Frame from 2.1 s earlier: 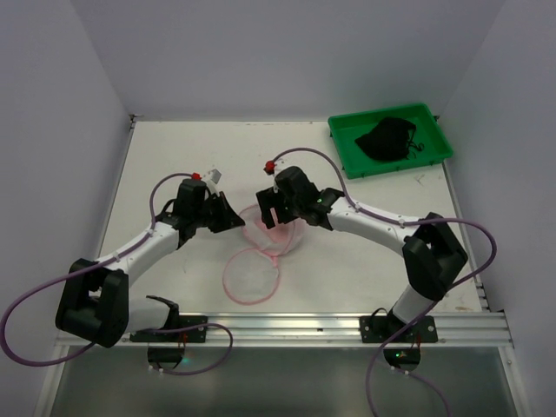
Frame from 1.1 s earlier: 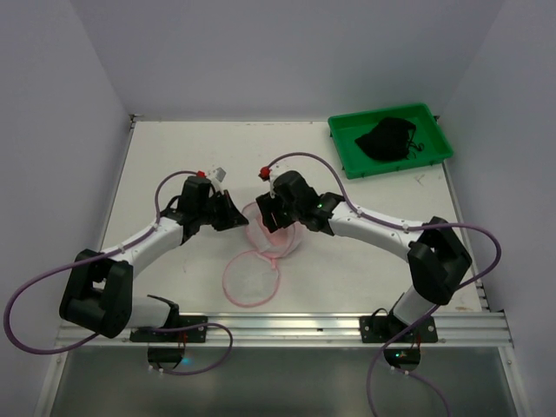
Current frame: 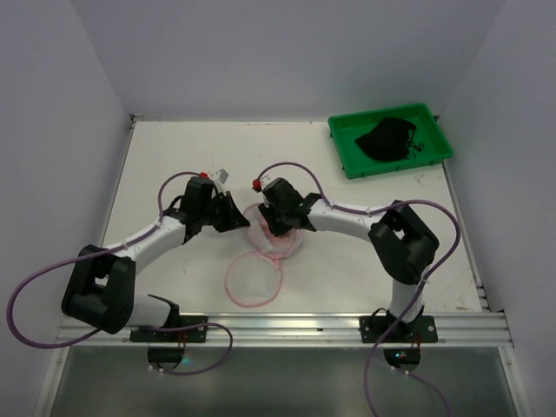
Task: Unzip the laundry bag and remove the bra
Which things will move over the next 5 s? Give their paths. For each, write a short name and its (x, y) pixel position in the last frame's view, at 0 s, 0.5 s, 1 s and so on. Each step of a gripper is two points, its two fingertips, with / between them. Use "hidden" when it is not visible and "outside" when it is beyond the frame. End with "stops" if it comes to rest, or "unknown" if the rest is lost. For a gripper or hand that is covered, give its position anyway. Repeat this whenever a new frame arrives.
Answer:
white mesh laundry bag with pink trim: (264, 254) (271, 247) (282, 229) (274, 221) (268, 238) (279, 251) stops
pink bra: (277, 234) (270, 219) (267, 187) (271, 172) (269, 159) (305, 122) (366, 84) (365, 120) (363, 136) (363, 146) (362, 146)
robot's left gripper: (249, 223)/(249, 223) (249, 223)/(249, 223) (252, 222)/(252, 222) (260, 205)/(260, 205) (257, 204)/(257, 204) (255, 220)/(255, 220) (255, 224)/(255, 224) (256, 224)/(256, 224) (255, 228)/(255, 228) stops
robot's right gripper: (272, 230)/(276, 227) (266, 218)/(266, 218) (282, 176)/(282, 176) (264, 158)/(264, 158) (259, 155)/(259, 154) (326, 70)/(327, 70) (380, 34)/(381, 35) (372, 93)/(373, 93) (371, 121)/(372, 121) (359, 134)/(375, 139) (349, 122)/(375, 124)

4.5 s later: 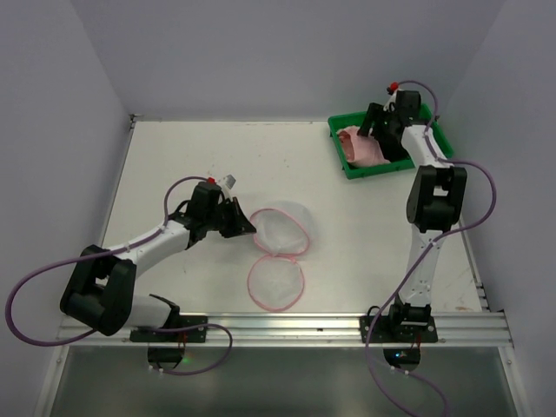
white mesh laundry bag with pink trim: (281, 253) (281, 253) (281, 253) (281, 253) (281, 253) (281, 253) (281, 253) (285, 252) (291, 249) stops
black bra: (391, 139) (391, 139) (391, 139) (392, 139) (397, 137) (401, 136) stops
robot's left gripper: (255, 229)/(255, 229) (255, 230)/(255, 230) (247, 225)/(260, 222) (226, 213)/(249, 208) (214, 211)/(237, 206) (215, 206)/(238, 201) (228, 227)/(245, 224) (226, 214)/(242, 211) (209, 191)/(227, 187) (179, 193)/(201, 185) (162, 192)/(186, 182)
robot's right gripper: (359, 133)/(377, 138) (346, 127)/(372, 128) (329, 180)/(352, 184) (348, 137)/(367, 149) (355, 133)/(371, 148) (343, 125)/(366, 134) (282, 213)/(301, 208) (293, 217)/(301, 218) (298, 208)/(319, 217) (270, 246)/(294, 232) (251, 294)/(260, 282)

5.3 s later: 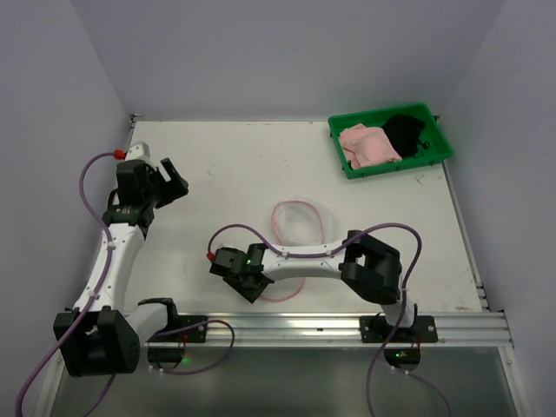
white mesh laundry bag with pink trim: (294, 248) (294, 250) (284, 245) (287, 242) (294, 242) (303, 242) (304, 241) (317, 242) stops
robot's left gripper: (162, 193)/(185, 183) (161, 194)/(184, 183) (165, 194)/(187, 184) (176, 197)/(197, 188) (230, 220)/(247, 216) (256, 234)/(272, 231) (257, 237)/(272, 234) (245, 228)/(262, 226) (226, 213)/(247, 210) (188, 191)/(219, 185) (114, 199)/(149, 188)
robot's right gripper: (253, 296)/(260, 287) (257, 293)/(257, 293) (250, 240)/(250, 240) (284, 228)/(284, 228) (289, 229)/(290, 229) (291, 228)/(291, 228) (313, 226)/(313, 226) (334, 248)/(334, 248) (320, 225)/(340, 227) (382, 186)/(414, 192) (444, 220)/(481, 226)

